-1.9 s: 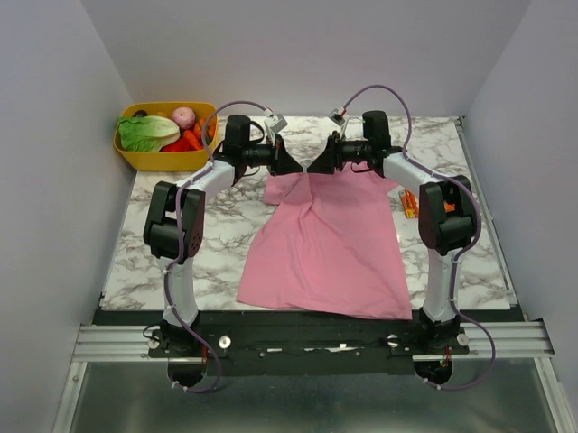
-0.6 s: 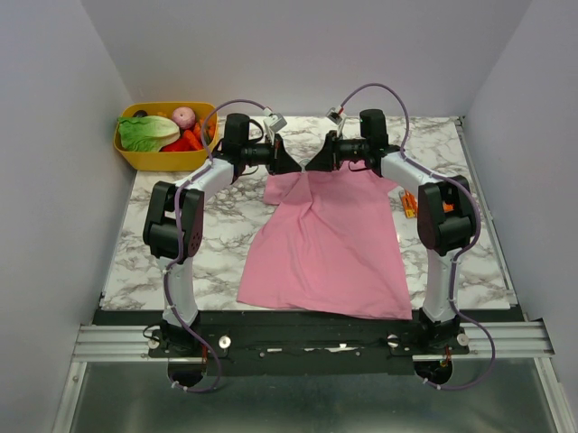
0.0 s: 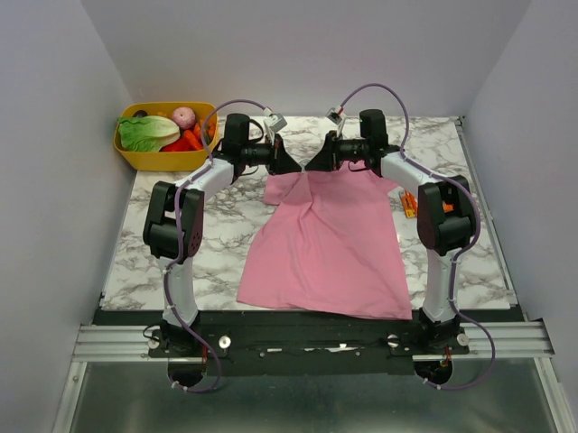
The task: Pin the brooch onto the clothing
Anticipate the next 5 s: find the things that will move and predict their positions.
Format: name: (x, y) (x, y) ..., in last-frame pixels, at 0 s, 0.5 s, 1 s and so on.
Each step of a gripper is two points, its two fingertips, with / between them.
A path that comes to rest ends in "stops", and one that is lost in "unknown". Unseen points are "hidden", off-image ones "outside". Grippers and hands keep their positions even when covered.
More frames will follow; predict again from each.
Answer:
robot's left gripper: (302, 168)/(302, 168) (302, 168)/(302, 168) (302, 169)/(302, 169) (301, 168)/(301, 168) (298, 168)/(298, 168) (296, 163)/(296, 163) (295, 162)/(295, 162) (295, 165)/(295, 165) (298, 171)/(298, 171) (293, 166)/(293, 166) (259, 148)/(274, 154)
robot's right gripper: (304, 169)/(305, 167) (304, 168)/(305, 167) (304, 169)/(305, 168) (304, 168)/(305, 167) (302, 166)/(303, 165) (302, 160)/(303, 160) (302, 160)/(303, 160) (304, 160)/(306, 160) (321, 142)/(323, 142) (316, 141)/(326, 142) (314, 141)/(332, 142)

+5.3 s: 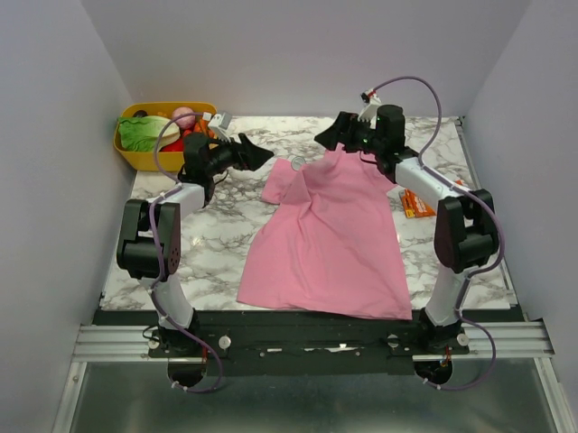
round brooch: (297, 163) (297, 163) (297, 163) (297, 163) (297, 163) (297, 163) (297, 163) (296, 163) (293, 162) (291, 161) (286, 166)
robot's left gripper: (256, 148)/(271, 151) (242, 155)/(260, 150) (262, 175)/(278, 174) (265, 173)/(270, 173) (263, 170)/(273, 170) (256, 173)/(269, 172) (267, 164)/(281, 164) (275, 173)/(277, 174) (267, 166)/(267, 166) (251, 162)/(251, 162) (232, 164)/(232, 164)
robot's right gripper: (316, 138)/(334, 138) (322, 143)/(342, 143) (331, 161)/(353, 163) (334, 164)/(357, 166) (336, 167)/(359, 170) (336, 167)/(360, 169) (336, 166)/(360, 168) (337, 164)/(361, 166) stops

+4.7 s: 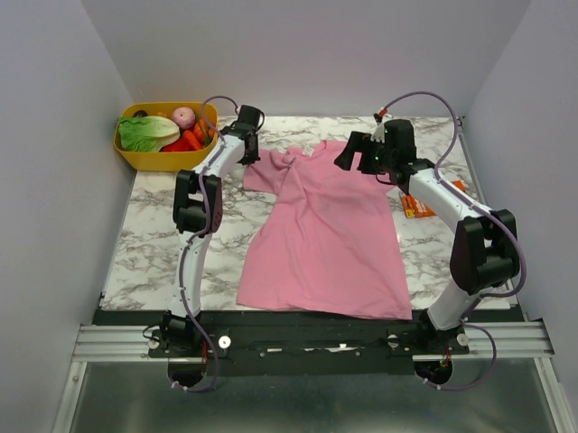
round brooch: (290, 161) (284, 169) (280, 177) (279, 181) stops
robot's left gripper: (247, 163)/(247, 163) (231, 164)/(231, 164) (224, 168)/(224, 168) (220, 169)/(235, 167) (239, 148)/(259, 143) (265, 178)/(274, 177) (265, 226)/(265, 226) (272, 247)/(272, 247) (273, 251)/(273, 251) (270, 253)/(270, 253) (265, 258)/(265, 258)
robot's right gripper: (337, 161)/(360, 164) (337, 161)/(361, 164) (338, 162)/(361, 165) (337, 163)/(360, 167) (339, 164)/(362, 167) (334, 198)/(357, 199) (319, 230)/(344, 226) (318, 248)/(344, 242) (321, 254)/(348, 246) (321, 240)/(349, 233) (318, 223)/(347, 216)

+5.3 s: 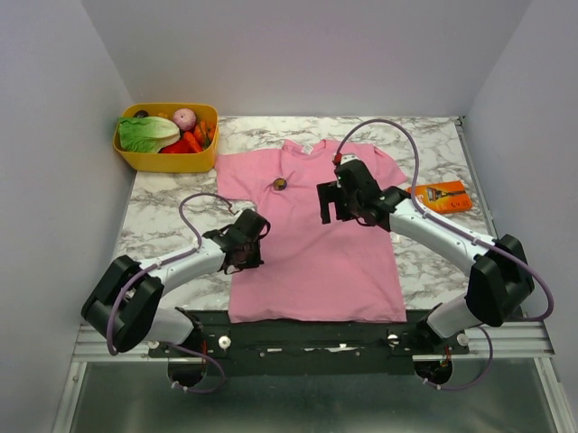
robot's left gripper: (257, 264)/(257, 264) (260, 248)/(260, 248) (275, 184)/(288, 185) (266, 149)/(278, 149) (257, 147)/(268, 146) (255, 150)/(268, 149) (255, 153)/(267, 153) (254, 153)/(266, 153) (254, 155)/(267, 154) (254, 155)/(267, 155) (255, 156)/(262, 156)
robot's right gripper: (323, 214)/(351, 208) (321, 217)/(349, 210) (330, 174)/(357, 174) (361, 142)/(384, 152) (375, 157)/(376, 158) (383, 160)/(383, 160) (384, 159)/(384, 159) (390, 162)/(390, 162) (383, 168)/(383, 168) (396, 154)/(396, 154) (382, 173)/(382, 173)

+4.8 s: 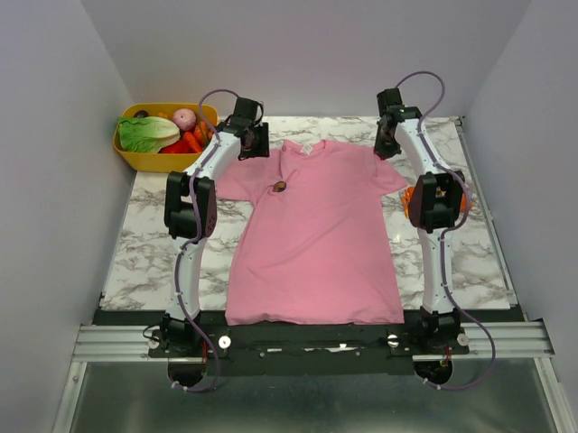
robot's left gripper: (254, 156)/(266, 155) (254, 157)/(255, 157) (249, 163)/(249, 163) (240, 164)/(240, 164) (231, 164)/(231, 164) (240, 159)/(243, 158) (252, 154)/(252, 154) (252, 236)/(252, 236) (245, 257)/(245, 257) (244, 264)/(244, 264) (237, 262)/(237, 262)
robot's right gripper: (384, 159)/(384, 159) (385, 171)/(385, 171) (392, 173)/(392, 173) (402, 174)/(402, 174) (402, 173)/(402, 173) (405, 158)/(405, 158) (373, 190)/(373, 190) (368, 236)/(368, 236) (370, 252)/(370, 252) (371, 252)/(371, 252) (374, 248)/(374, 248)

